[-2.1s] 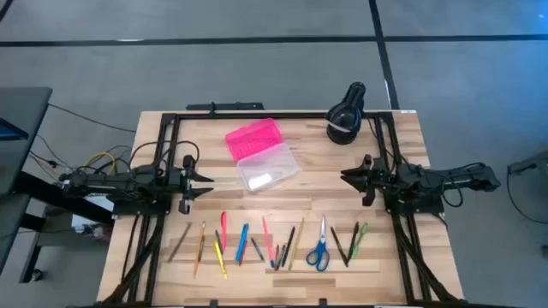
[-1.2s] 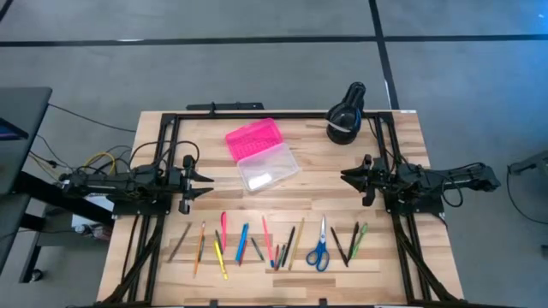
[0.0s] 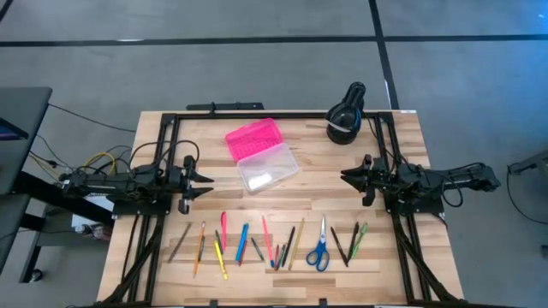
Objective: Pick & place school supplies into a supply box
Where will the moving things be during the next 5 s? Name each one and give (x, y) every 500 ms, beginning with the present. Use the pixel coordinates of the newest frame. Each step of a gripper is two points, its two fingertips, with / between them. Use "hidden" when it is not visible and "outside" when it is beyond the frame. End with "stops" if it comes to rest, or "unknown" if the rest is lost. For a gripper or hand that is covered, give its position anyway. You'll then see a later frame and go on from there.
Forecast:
robot's left gripper: (214, 182)/(214, 188) (214, 179)/(213, 182) (213, 170)/(213, 173) (210, 169)/(208, 172) (193, 152)/(190, 155) (194, 154)/(191, 157) (192, 158)/(189, 162) (178, 155)/(174, 161) (208, 176)/(205, 182) (221, 195)/(219, 199) (211, 211)/(211, 217)
robot's right gripper: (340, 177)/(340, 173) (340, 177)/(340, 173) (342, 173)/(342, 170) (352, 159)/(350, 157) (353, 167)/(351, 165) (359, 174)/(356, 171) (369, 162)/(366, 157) (352, 165)/(350, 160) (331, 171)/(329, 166) (321, 178)/(320, 172) (317, 197)/(314, 191)

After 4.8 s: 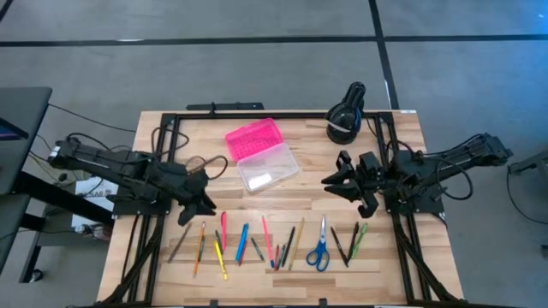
robot's left gripper: (216, 209)/(215, 214) (199, 214)/(201, 219) (182, 225)/(187, 229) (176, 233)/(183, 240) (179, 236)/(186, 242) (178, 238)/(185, 244) (178, 239)/(185, 244) (181, 241)/(186, 246) stops
robot's right gripper: (324, 189)/(321, 183) (309, 201)/(307, 195) stops

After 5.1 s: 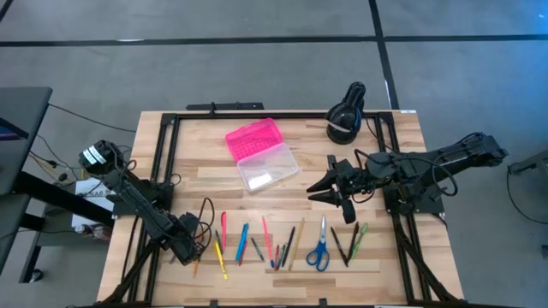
grey pen: (181, 243) (189, 241) (198, 240) (206, 238) (226, 205) (246, 173) (257, 159) (263, 160) (266, 161) stops
robot's left gripper: (185, 243)/(186, 244) (186, 243)/(186, 243) (196, 241)/(196, 241) (211, 238)/(211, 239) (245, 215)/(245, 215) (258, 167)/(258, 168) (260, 160)/(260, 160) (267, 159)/(267, 160) (267, 157)/(268, 159) (268, 157)/(269, 163) (269, 163)/(268, 170)
robot's right gripper: (308, 198)/(306, 192) (308, 198)/(306, 192) (308, 198)/(306, 192) (308, 198)/(306, 192) (307, 196)/(306, 191) (305, 191)/(305, 185) (294, 195)/(294, 190) (288, 196)/(288, 191) (291, 206)/(290, 201) (295, 208)/(295, 203) (310, 220)/(312, 216)

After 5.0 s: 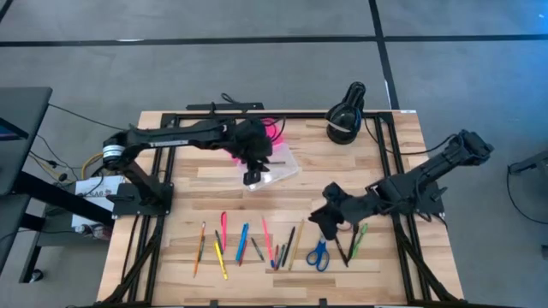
black pen: (353, 241) (353, 241) (353, 241) (353, 241) (353, 241) hidden hidden (334, 244) stops
robot's left gripper: (269, 163)/(268, 170) (260, 167)/(260, 174) (252, 171)/(250, 179) (236, 169)/(236, 176) stops
robot's right gripper: (310, 220)/(312, 216) (335, 227)/(339, 226) (350, 237)/(355, 237) (357, 230)/(362, 230) (365, 240)/(370, 239) (358, 245)/(363, 244) (355, 242)/(360, 241) (352, 245)/(357, 244) (348, 243)/(353, 241) stops

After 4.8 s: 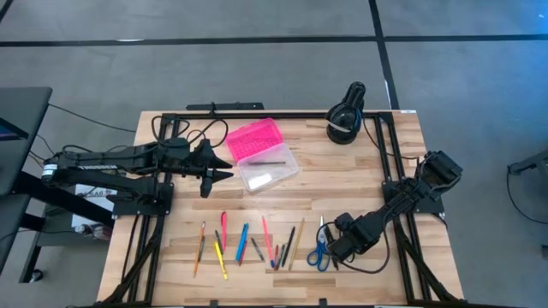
green pen: (350, 243) (350, 243) (350, 243) (350, 243) (348, 240) (337, 226) (318, 205) (299, 185) (287, 174) (281, 171) (274, 168)
robot's left gripper: (232, 167)/(233, 174) (232, 167)/(233, 173) (232, 166)/(233, 173) (232, 166)/(233, 172) (232, 165)/(233, 172) (232, 165)/(233, 172) (232, 165)/(233, 172) (232, 173)/(233, 179) (230, 181)/(231, 188) (226, 185)/(227, 192) (226, 185)/(227, 192)
robot's right gripper: (348, 242)/(349, 241) (348, 242)/(349, 241) (348, 241)/(349, 240) (348, 240)/(349, 240) (348, 240)/(349, 240) (344, 230)/(345, 230) (318, 205)/(319, 204) (297, 184)/(297, 183) (279, 169)/(280, 168) (275, 170)/(275, 168) (275, 163)/(276, 160)

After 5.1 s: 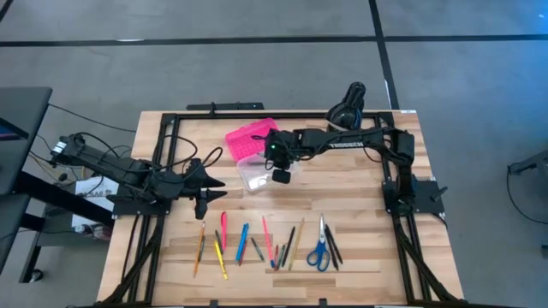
short dark green pencil: (219, 242) (219, 242) (219, 242) (219, 242) (219, 242) (219, 242) (219, 242) (218, 242) (215, 243) (210, 244) (206, 245)
robot's left gripper: (226, 185)/(227, 192) (225, 186)/(227, 193) (216, 199)/(220, 204) (217, 219)/(222, 222) (223, 234)/(228, 236) (221, 232)/(226, 234) (221, 227)/(225, 229) (221, 226)/(225, 228) (222, 230)/(226, 232) (221, 227)/(224, 229) (228, 215)/(229, 216)
robot's right gripper: (274, 163)/(275, 160) (272, 164)/(274, 158) (280, 167)/(283, 162) (300, 174)/(303, 167) (316, 183)/(319, 176) (323, 184)/(325, 177) stops

